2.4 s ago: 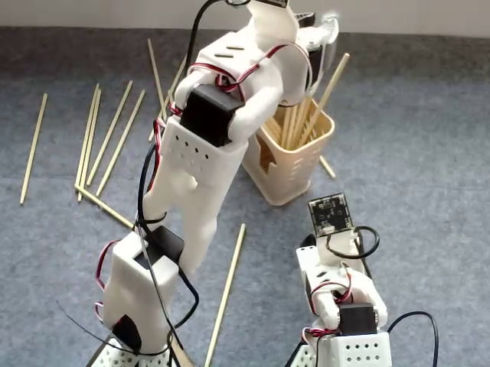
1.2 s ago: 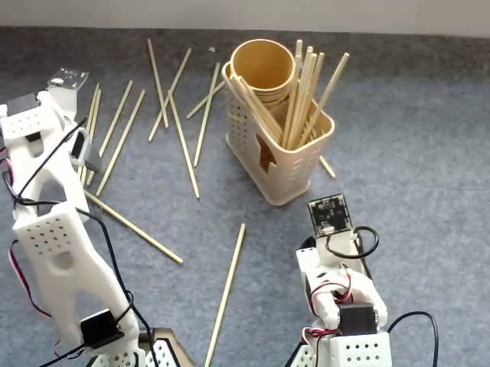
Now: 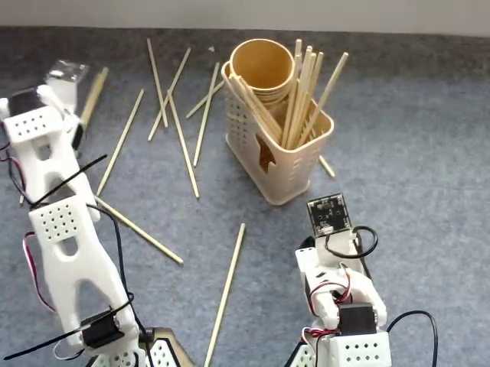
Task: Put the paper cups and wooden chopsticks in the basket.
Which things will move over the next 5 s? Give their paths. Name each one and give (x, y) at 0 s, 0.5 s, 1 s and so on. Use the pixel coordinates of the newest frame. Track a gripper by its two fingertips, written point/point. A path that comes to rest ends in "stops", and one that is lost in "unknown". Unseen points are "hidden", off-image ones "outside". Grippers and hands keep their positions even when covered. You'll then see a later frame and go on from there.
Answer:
wooden chopstick: (80, 128) (164, 100) (247, 71) (314, 48) (317, 51) (318, 52) (340, 83) (348, 107) stops
wooden chopstick: (81, 135) (139, 162) (197, 189) (243, 211) stops
wooden chopstick: (85, 123) (168, 94) (251, 66) (318, 43) (321, 47) (322, 47) (325, 109) (323, 120) (326, 116) stops
left gripper: (77, 137)/(82, 138) (161, 103)/(168, 105) (245, 70)/(253, 71) (313, 45)/(322, 45) (314, 53)/(323, 55) (315, 57)/(324, 58) (306, 66)/(332, 70) (227, 41)/(260, 38) (145, 101)/(176, 108) (107, 175)/(127, 195) (126, 227)/(132, 258)

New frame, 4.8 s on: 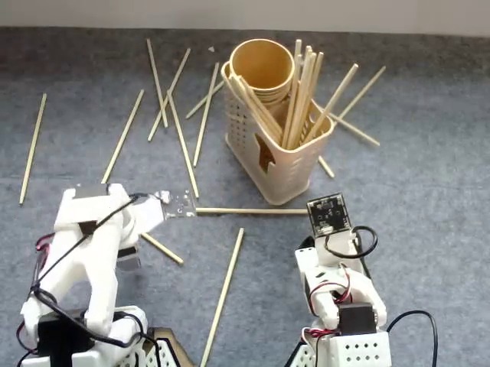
wooden chopstick: (129, 223) (131, 222) (131, 223) (131, 222) (132, 220) (132, 224) (124, 194) (182, 130) (287, 65) (294, 84) (284, 116)
left gripper: (124, 233)/(130, 265) (129, 218)/(135, 249) (132, 213)/(139, 237) (135, 214)/(142, 236) (138, 217)/(144, 238) (145, 222)/(148, 235) (146, 189)/(147, 196) (202, 114)/(207, 119) (298, 30)/(309, 32) (266, 17)/(289, 17) (161, 44)/(193, 45)

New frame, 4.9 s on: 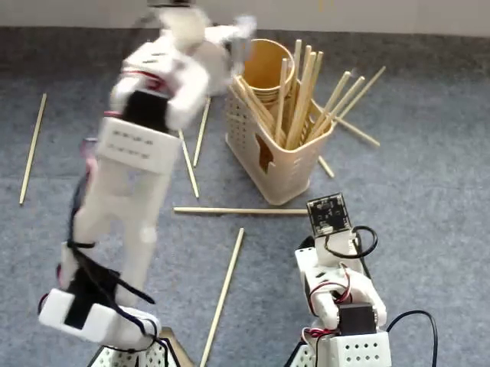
wooden chopstick: (280, 116) (296, 115) stops
wooden chopstick: (34, 148) (34, 148) (33, 148) (30, 149) (30, 149) (30, 149) (29, 148) (26, 148) (27, 148) (29, 129) (153, 94)
left gripper: (214, 20)/(250, 20) (3, 125)/(26, 131) (15, 164)/(41, 169) (22, 157)/(32, 159) (19, 158)/(36, 162) (19, 164)/(36, 168) (17, 167)/(31, 171) (12, 168)/(24, 172) (5, 168)/(18, 173) (22, 148)/(30, 150) (150, 99)/(158, 101)

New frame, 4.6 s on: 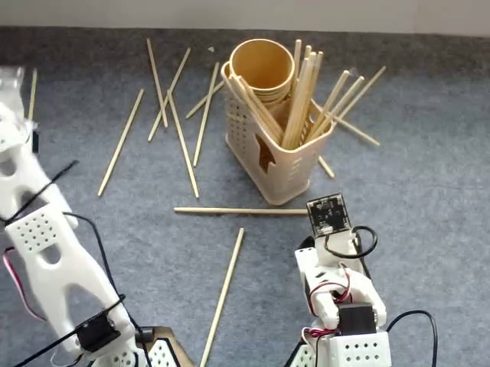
wooden chopstick: (30, 125) (184, 86) (305, 55) (293, 52) (293, 55) (317, 69) (310, 118) (274, 164) (269, 167) stops
left gripper: (25, 144)/(32, 145) (181, 88)/(190, 90) (302, 45)/(312, 47) (288, 52)/(298, 54) (283, 67)/(293, 69) (292, 98)/(301, 102) (291, 119)/(309, 130) (208, 82)/(237, 92) (120, 118)/(144, 123) (106, 176)/(123, 181) (125, 209)/(137, 212)

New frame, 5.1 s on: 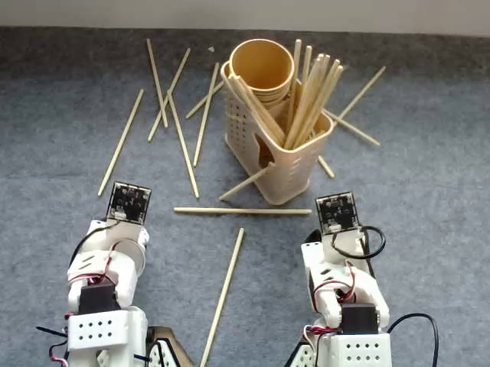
wooden chopstick: (121, 142) (121, 142) (121, 142) (121, 142) (121, 142) (122, 142) (125, 143) (128, 143) hidden (316, 54) (301, 63)
left gripper: (129, 216)/(139, 219) (127, 215)/(137, 217) (121, 195)/(135, 200) (111, 154)/(129, 161) (109, 140)/(128, 147) (113, 146)/(130, 151) (117, 147)/(129, 151) (121, 145)/(129, 149) (147, 79)/(157, 81) (253, 45)/(263, 46) (297, 67)/(306, 67)

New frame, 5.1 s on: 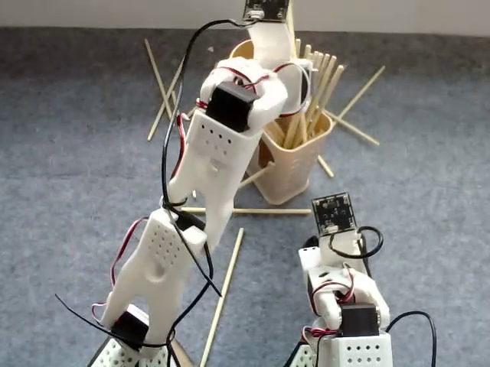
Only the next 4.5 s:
wooden chopstick: (296, 66) (291, 70) (295, 76) (298, 81) stops
wooden chopstick: (184, 144) (184, 144) (184, 144) (184, 144) (184, 144) (184, 144) (186, 145) (183, 145) (176, 145) (169, 145)
wooden chopstick: hidden hidden hidden (206, 115) (206, 115) (206, 115) (206, 115) (196, 113) (187, 113) (179, 114)
left gripper: (292, 72)/(301, 72) (279, 66)/(290, 66) (239, 35)/(262, 38) (188, 19)/(220, 23) (115, 67)/(144, 69) (154, 125)/(176, 128) (174, 130)/(198, 134) (182, 132)/(196, 135) (175, 127)/(189, 130) (166, 120)/(181, 124)

